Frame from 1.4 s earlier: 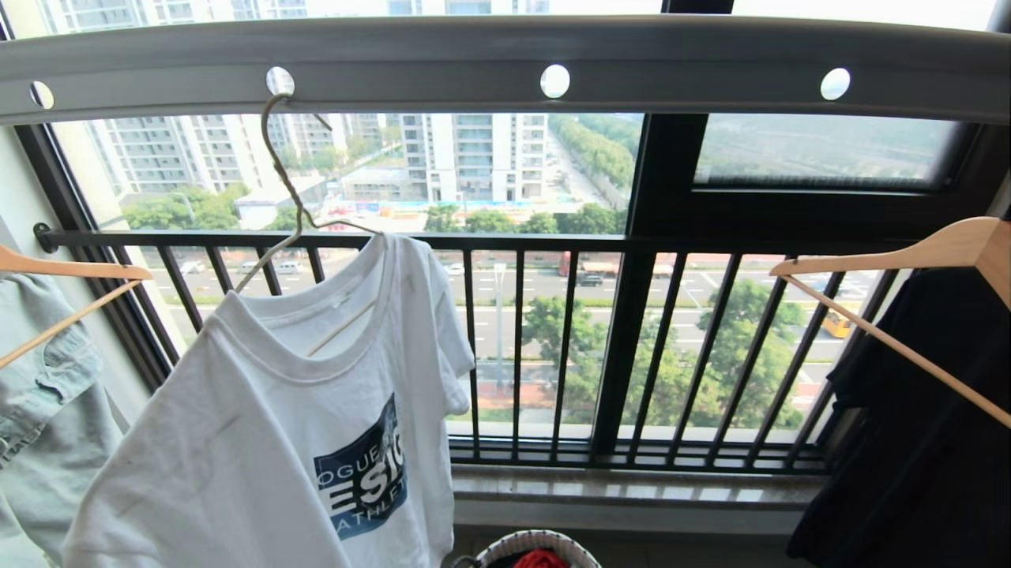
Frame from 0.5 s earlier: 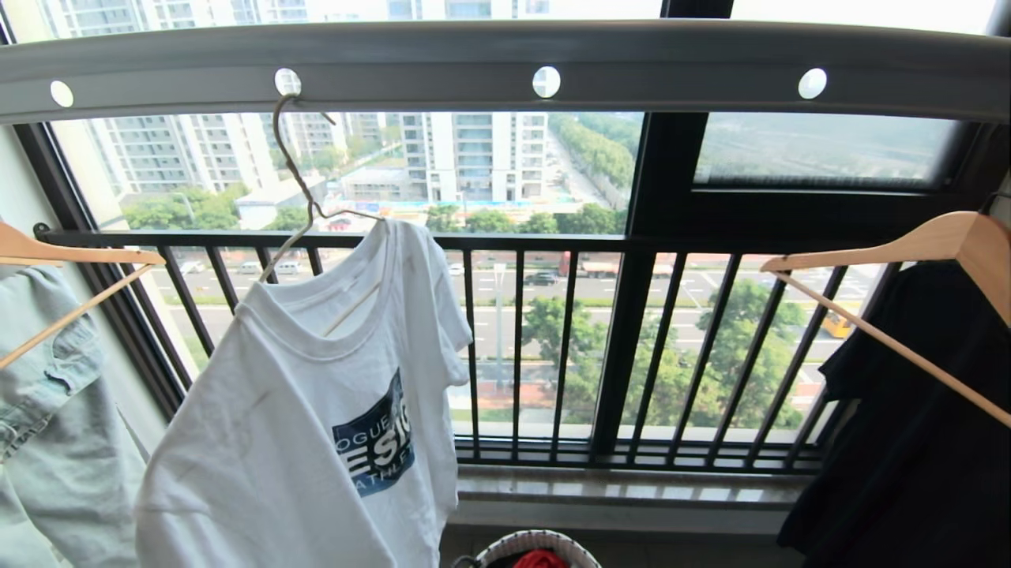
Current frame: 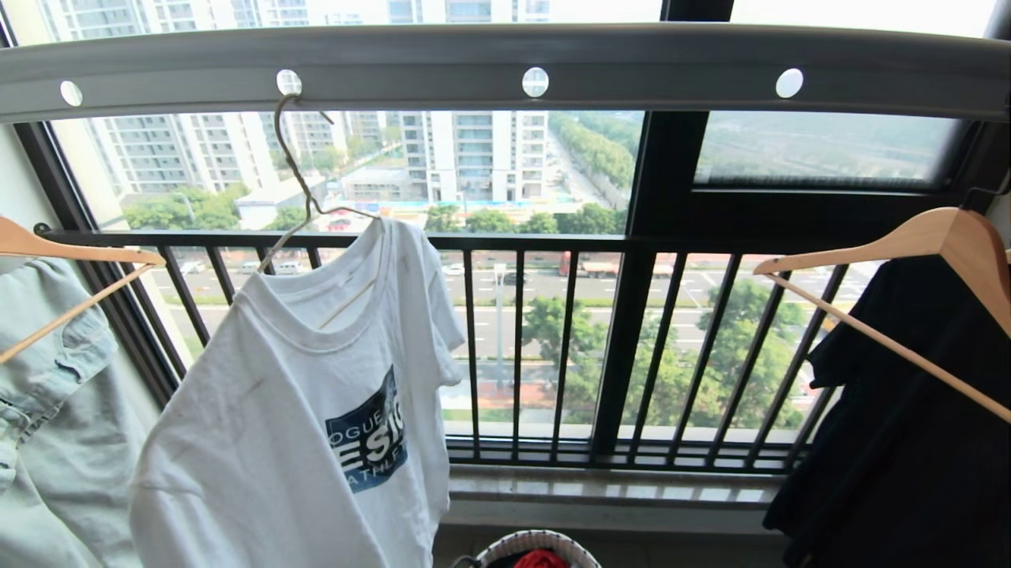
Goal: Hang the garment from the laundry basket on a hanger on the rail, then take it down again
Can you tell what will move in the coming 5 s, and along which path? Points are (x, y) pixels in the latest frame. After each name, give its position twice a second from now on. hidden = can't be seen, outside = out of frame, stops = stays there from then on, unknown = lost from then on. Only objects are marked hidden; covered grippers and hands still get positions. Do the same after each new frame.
white printed T-shirt: (308, 423) (305, 425) (303, 427) (300, 429) (304, 426) (308, 423) (308, 422) (299, 425) (294, 425) (285, 422) (272, 418)
thin wire hanger: (310, 271) (307, 275) (304, 278) (302, 281) (305, 276) (309, 272) (309, 269) (304, 272) (295, 271) (282, 266) (267, 260)
robot's left gripper: outside outside (83, 193) (173, 208) (237, 220) (279, 217) (299, 207) (309, 217) (308, 215) (297, 204) (277, 194)

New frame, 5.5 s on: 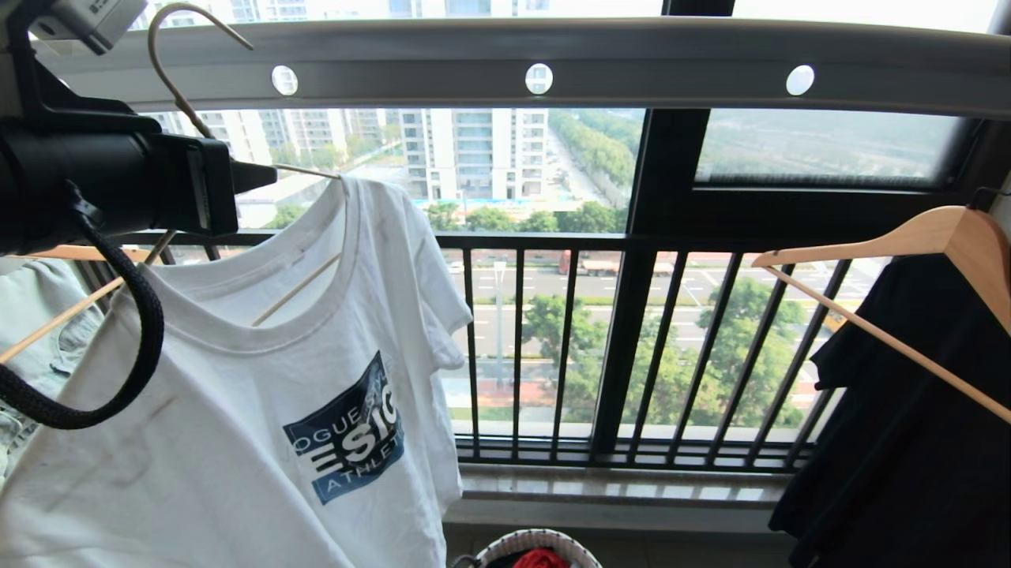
white printed T-shirt: (245, 410) (246, 434) (277, 458) (310, 479) (346, 474) (382, 469) (403, 461) (430, 452) stops
thin wire hanger: (231, 246) (213, 293) (242, 346) (274, 395) (316, 386) (357, 376) (382, 368) (409, 360) (420, 365) stops
robot's left gripper: (243, 170) (219, 209) (245, 282) (286, 315) (337, 301) (367, 304) (387, 305) (413, 300) (430, 311) stops
robot's right gripper: outside outside outside outside (733, 288) (614, 280) (564, 302) (545, 324) (531, 336) (533, 325) (545, 320)

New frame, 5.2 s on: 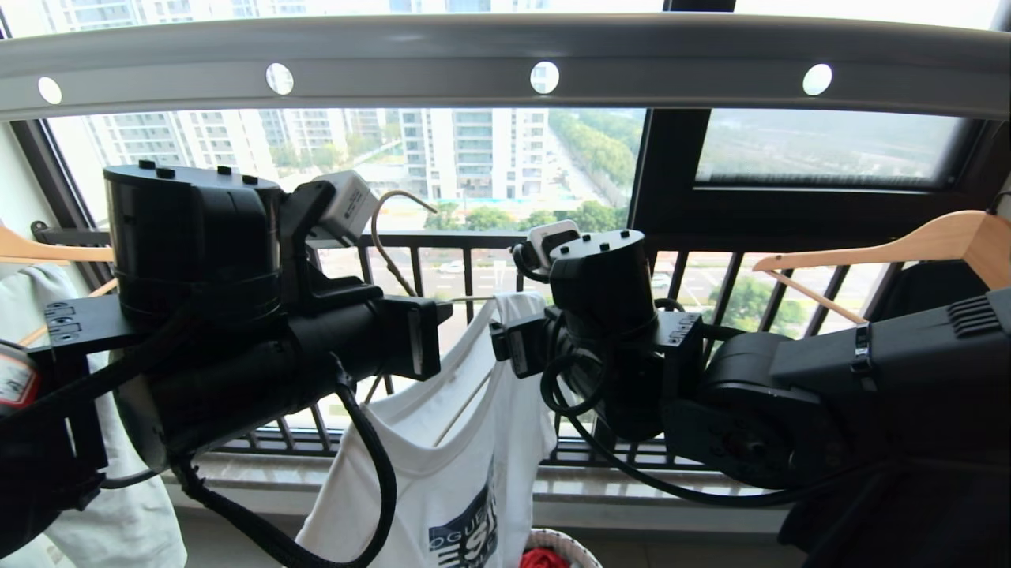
white printed T-shirt: (433, 454) (435, 454) (432, 451) (438, 449) (446, 445) (441, 445) (442, 446) (437, 450) (433, 459) (433, 469) (452, 474)
thin wire hanger: (423, 364) (426, 365) (429, 358) (431, 359) (429, 361) (427, 361) (426, 361) (423, 361) (425, 354) (437, 349) (450, 350)
robot's right gripper: (543, 317) (541, 317) (543, 315) (552, 300) (572, 283) (576, 282) (581, 285) (570, 299) (554, 313) (531, 337) (529, 338)

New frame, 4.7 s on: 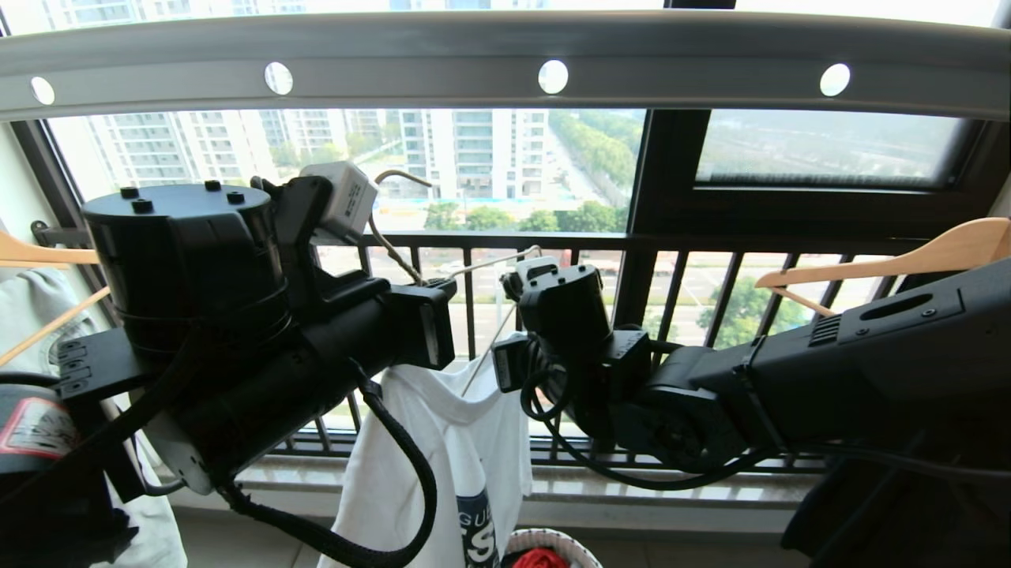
white printed T-shirt: (433, 472) (460, 475) (471, 478) (486, 479) (500, 482) (510, 488) (520, 495) (539, 498) (537, 500) (539, 510) (542, 523)
thin wire hanger: (442, 347) (454, 352) (464, 356) (480, 360) (487, 362) (488, 362) (485, 352) (482, 353) (469, 364) (438, 366) (416, 363)
robot's left gripper: (435, 288) (445, 300) (456, 308) (475, 330) (483, 325) (485, 326) (481, 312) (479, 309) (467, 324) (440, 320) (424, 306)
robot's right gripper: (527, 340) (532, 338) (541, 341) (552, 340) (553, 347) (557, 351) (554, 361) (557, 361) (557, 372) (558, 393) (560, 434)

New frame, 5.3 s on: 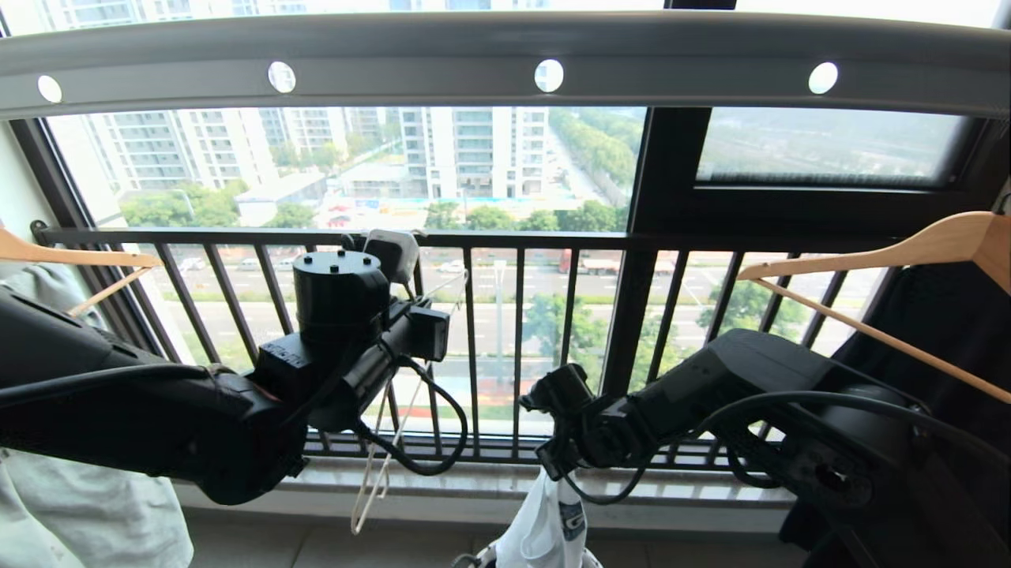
white printed T-shirt: (543, 530) (543, 532) (542, 534) (538, 544) (534, 554) stops
thin wire hanger: (406, 360) (402, 357) (398, 354) (397, 353) (397, 358) (397, 369) (378, 415) (328, 411) (279, 378) (237, 327) (244, 283)
robot's left gripper: (418, 304) (413, 295) (412, 296) (412, 295) (412, 294) (414, 308) (401, 337) (346, 354) (285, 313) (256, 240) (260, 186)
robot's right gripper: (564, 447) (555, 455) (555, 455) (554, 456) (555, 455) (556, 456) (572, 439) (576, 420) stops

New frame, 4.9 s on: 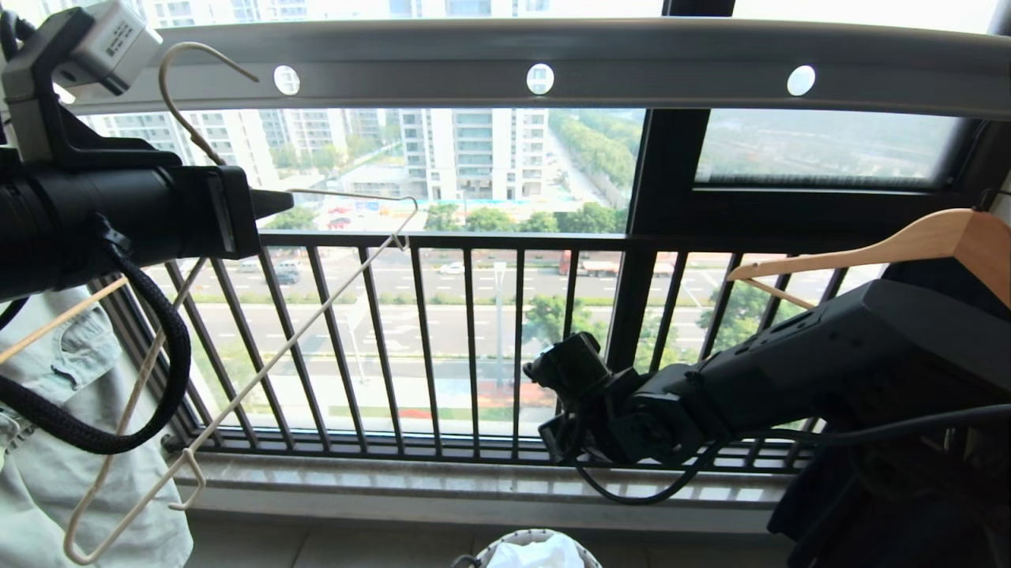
thin wire hanger: (237, 287) (262, 271) (282, 263) (299, 270) (308, 275) (349, 211) (382, 188) (341, 236) (310, 261) (233, 294) (178, 313)
robot's left gripper: (258, 198) (278, 178) (298, 183) (317, 195) (334, 210) (338, 220) (322, 230) (262, 241) (244, 257) (191, 265) (108, 273)

